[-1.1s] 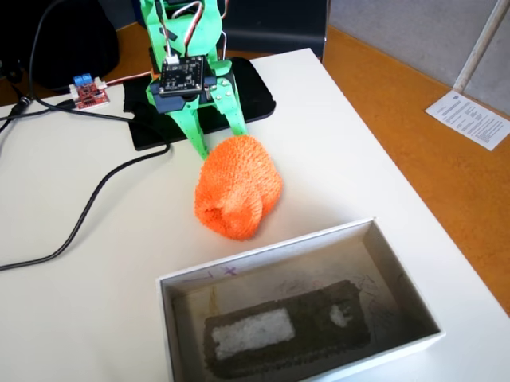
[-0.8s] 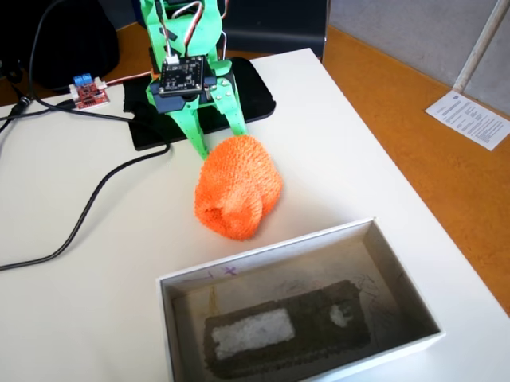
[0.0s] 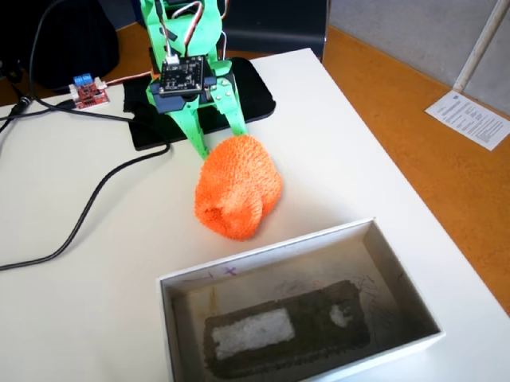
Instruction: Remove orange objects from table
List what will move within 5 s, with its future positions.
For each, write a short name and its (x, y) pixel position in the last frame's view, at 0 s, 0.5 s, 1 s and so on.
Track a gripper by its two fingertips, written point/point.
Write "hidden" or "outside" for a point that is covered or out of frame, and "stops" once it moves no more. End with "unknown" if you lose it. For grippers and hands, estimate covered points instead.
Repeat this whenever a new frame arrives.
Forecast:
orange fuzzy cloth: (238, 188) (238, 188) (238, 188) (238, 188) (238, 188) (238, 188) (238, 188) (228, 195) (218, 202) (215, 197) (240, 220)
green gripper: (206, 159)/(244, 138) (206, 159)/(244, 138) (206, 159)/(244, 138) (207, 159)/(243, 139) (207, 159)/(243, 139) (205, 123)/(279, 99) (196, 177)/(290, 119) (192, 189)/(268, 152) (189, 202)/(245, 185) (192, 177)/(237, 174) (218, 198)/(269, 187)

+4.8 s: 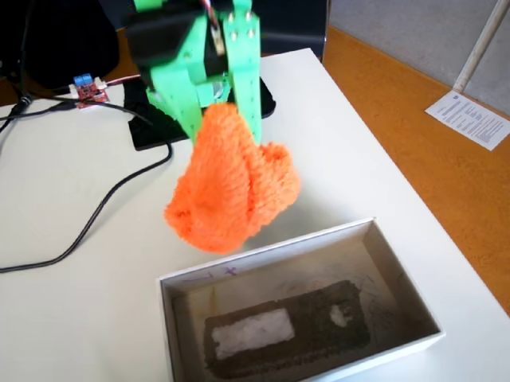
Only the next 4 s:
orange fuzzy cloth: (229, 183) (255, 276) (248, 289) (243, 298) hidden hidden hidden hidden hidden
green gripper: (202, 153)/(257, 146) (242, 265)/(286, 249) (235, 273)/(285, 254) (229, 279)/(284, 259) outside outside outside (209, 175)/(288, 127) (198, 168)/(280, 138)

